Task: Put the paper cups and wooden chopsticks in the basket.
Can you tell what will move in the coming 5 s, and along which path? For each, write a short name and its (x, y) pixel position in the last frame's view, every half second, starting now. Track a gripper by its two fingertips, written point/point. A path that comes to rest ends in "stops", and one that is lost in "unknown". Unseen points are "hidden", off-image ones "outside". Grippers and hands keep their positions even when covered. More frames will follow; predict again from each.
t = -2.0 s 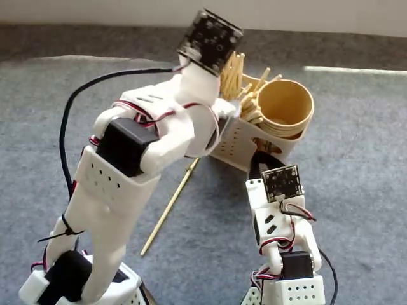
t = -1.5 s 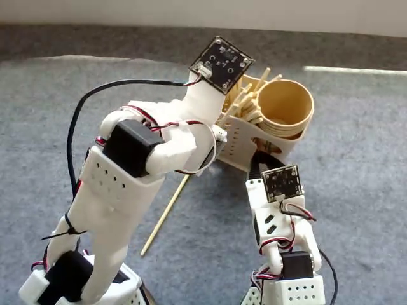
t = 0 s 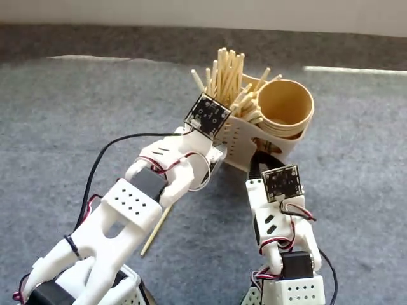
wooden chopstick: (219, 127) (219, 127) (219, 127) (219, 127) (219, 127) (219, 127) (219, 127) (219, 127) (218, 126) hidden (199, 97)
left gripper: (203, 141)/(225, 150) (201, 147)/(212, 152) (197, 142)/(202, 144) (199, 130)/(210, 133) (211, 129)/(232, 138) (212, 129)/(223, 134) (206, 123)/(212, 125) (207, 137)/(226, 146) (209, 136)/(215, 140) (205, 125)/(211, 127) (198, 84)/(207, 86)

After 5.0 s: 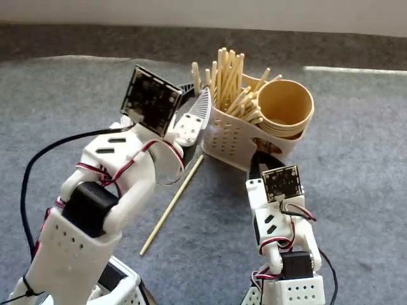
wooden chopstick: (199, 97) (209, 56) hidden hidden (207, 97) stops
left gripper: (198, 84)/(207, 86) (206, 39)/(218, 43) (211, 51)/(227, 56) (211, 65)/(230, 71) (187, 93)/(207, 100) (159, 133)/(178, 141) (155, 176)/(172, 185) (160, 196)/(175, 204) (163, 199)/(177, 207) stops

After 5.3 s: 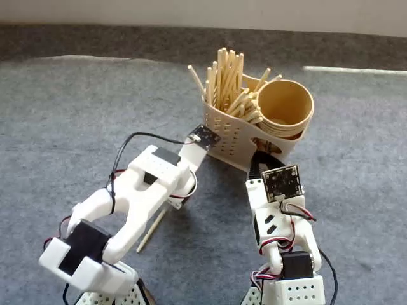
wooden chopstick: (169, 203) (168, 200) hidden hidden hidden hidden (152, 85) (195, 50) (229, 47) (230, 66) (225, 93)
left gripper: (166, 200)/(179, 208) (164, 201)/(169, 204) (156, 206)/(161, 210) (159, 193)/(164, 196) (155, 159)/(162, 161) (151, 124)/(159, 126) (152, 87)/(161, 89) (189, 40)/(199, 41) (226, 35)/(233, 38) (228, 52)/(240, 56) (223, 67)/(239, 73)

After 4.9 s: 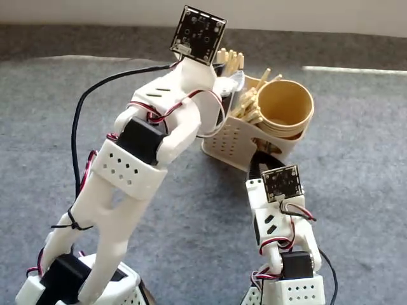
left gripper: (225, 64)/(243, 71) (209, 84)/(216, 86) (174, 107)/(179, 109) (154, 129)/(158, 131) (142, 144)/(146, 145) (139, 162)/(143, 164) (135, 180)/(140, 182) (133, 194)/(137, 196) (130, 208)/(134, 209) stops
right gripper: (257, 151)/(262, 151) (257, 151)/(262, 151) (257, 151)/(262, 151) (257, 151)/(262, 151) (258, 151)/(263, 151) (263, 152)/(269, 152) (269, 152)/(274, 152) (268, 176)/(273, 176) (268, 199)/(273, 199) (268, 207)/(273, 207) (267, 211)/(272, 211)

